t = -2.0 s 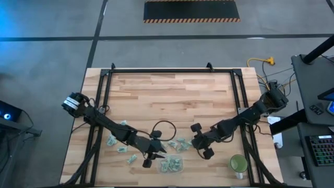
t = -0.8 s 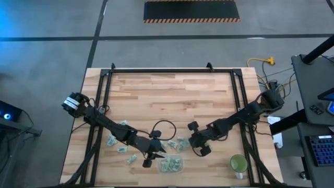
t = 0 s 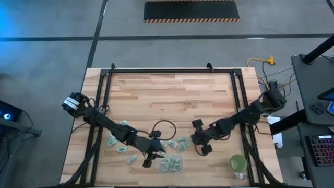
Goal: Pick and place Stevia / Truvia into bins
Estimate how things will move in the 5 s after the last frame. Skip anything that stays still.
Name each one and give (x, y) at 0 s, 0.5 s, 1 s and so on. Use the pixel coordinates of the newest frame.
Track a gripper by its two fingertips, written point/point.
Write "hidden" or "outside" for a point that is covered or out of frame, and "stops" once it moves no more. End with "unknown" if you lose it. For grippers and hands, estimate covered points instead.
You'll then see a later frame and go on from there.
green sweetener packet: hidden hidden hidden (187, 149) (184, 159) (178, 165) (176, 165) stops
robot's left gripper: (166, 152)/(165, 156) (166, 152)/(165, 156) (166, 152)/(165, 156) (165, 152)/(164, 156) (165, 150)/(165, 154) (161, 135)/(161, 138) (160, 135)/(161, 139) (156, 146)/(156, 150) (157, 145)/(157, 149) (160, 147)/(160, 150) (158, 147)/(158, 147)
robot's right gripper: (193, 139)/(193, 139) (193, 139)/(192, 136) (191, 138)/(191, 138) (189, 144)/(189, 144) (183, 160)/(183, 160) (180, 167)/(180, 167) (176, 166)/(175, 165) (182, 160)/(179, 156) (189, 151)/(187, 148) (193, 146)/(192, 144) (196, 142)/(195, 140)

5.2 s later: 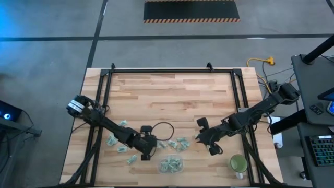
green sweetener packet: (159, 146) (164, 156) (166, 163) stops
green sweetener packet: (198, 137) (198, 137) (198, 137) (198, 137) (198, 137) (198, 137) (194, 139) (185, 150) (179, 161) (176, 163) (175, 163)
robot's left gripper: (155, 144)/(155, 144) (163, 155)/(163, 155) (164, 162)/(164, 163) (166, 159)/(164, 164) (159, 151)/(158, 157) (155, 146)/(155, 152) (144, 138)/(146, 143) (139, 136)/(141, 141) (130, 127)/(133, 131) (130, 127)/(133, 131) (126, 128)/(129, 132)
robot's right gripper: (197, 141)/(196, 139) (199, 138)/(199, 136) (198, 139)/(198, 137) (201, 137)/(200, 132) (201, 137)/(200, 133) (199, 138)/(199, 134) (195, 136)/(195, 135) (186, 151)/(186, 151) (180, 162)/(180, 162) (179, 165)/(177, 162) (183, 162)/(180, 156)

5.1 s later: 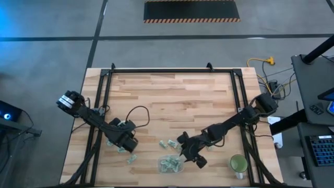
green sweetener packet: hidden (185, 144) (185, 144) (185, 144) (185, 144) (185, 144) (185, 144) (183, 140) (182, 144) (182, 159) (178, 164)
robot's left gripper: (126, 129)/(129, 133) (130, 131)/(130, 131) (147, 138)/(147, 138) (163, 159)/(163, 159) (167, 164)/(167, 164) (165, 156)/(164, 161) (160, 152)/(159, 158) (156, 150)/(156, 155) (150, 143)/(150, 148) (140, 144)/(142, 149) (135, 154)/(137, 158)
robot's right gripper: (184, 161)/(180, 156) (187, 153)/(185, 149) (197, 136)/(196, 133) (195, 141)/(194, 138) (187, 141)/(186, 136) (183, 141)/(182, 135) (183, 141)/(182, 136) (182, 137)/(182, 137) (182, 137)/(182, 137) (183, 161)/(183, 160) (179, 162)/(179, 162)

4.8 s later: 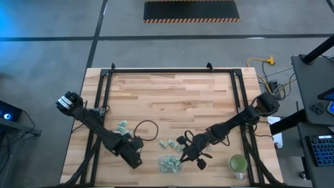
green sweetener packet: hidden hidden (132, 159) (132, 159) (132, 158) (147, 161) (162, 163) (165, 164) stops
robot's left gripper: (137, 151)/(139, 155) (133, 157)/(134, 160) (132, 158)/(133, 160) (132, 160)/(133, 163) (130, 159)/(131, 160) (136, 158)/(136, 158) (160, 162)/(160, 162) (165, 164)/(165, 164) (166, 160)/(165, 166) stops
robot's right gripper: (179, 162)/(179, 162) (178, 163)/(178, 163) (177, 164)/(174, 160) (179, 163)/(175, 157) (182, 160)/(179, 155) (190, 139)/(189, 136) (197, 135)/(197, 132) (199, 138)/(198, 136) (206, 137)/(206, 133) (207, 146)/(207, 141) (208, 145)/(207, 141)

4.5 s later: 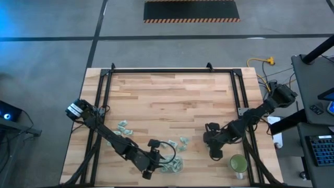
green sweetener packet: (208, 146) hidden hidden hidden (190, 147) (180, 159) (177, 162) stops
robot's left gripper: (165, 159)/(164, 165) (165, 160)/(164, 165) (150, 149)/(151, 155) (127, 151)/(130, 155) (125, 150)/(128, 154) (120, 149)/(122, 154) (120, 149)/(122, 153) (118, 149)/(120, 153) (120, 147)/(122, 151) (123, 152)/(124, 152) (153, 161)/(153, 161)
robot's right gripper: (207, 146)/(207, 141) (208, 145)/(207, 141) (205, 142)/(205, 141) (198, 140)/(198, 140) (191, 145)/(191, 145) (180, 160)/(180, 160) (176, 164)/(175, 161) (185, 159)/(182, 153) (193, 155)/(190, 150) (195, 141)/(194, 137) (197, 138)/(196, 135)

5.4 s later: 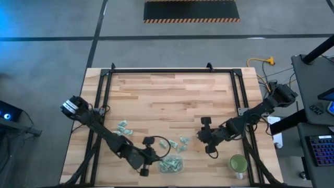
green sweetener packet: (184, 140) (184, 140) (184, 140) (184, 140) (182, 146) (179, 151) (176, 158) (175, 160) stops
robot's left gripper: (161, 159)/(161, 159) (163, 158)/(162, 163) (148, 144)/(149, 150) (140, 139)/(141, 144) (138, 136)/(140, 141) (136, 132)/(139, 137) (135, 131)/(137, 136) (132, 130)/(134, 134) (127, 129)/(130, 133) (128, 135)/(130, 137) (132, 138)/(132, 138)
robot's right gripper: (197, 136)/(197, 134) (195, 138)/(195, 134) (189, 140)/(189, 136) (186, 142)/(185, 138) (187, 139)/(187, 139) (182, 148)/(182, 148) (179, 158)/(179, 158) (181, 163)/(179, 159) (185, 162)/(182, 157) (187, 159)/(184, 155) (187, 149)/(186, 145)

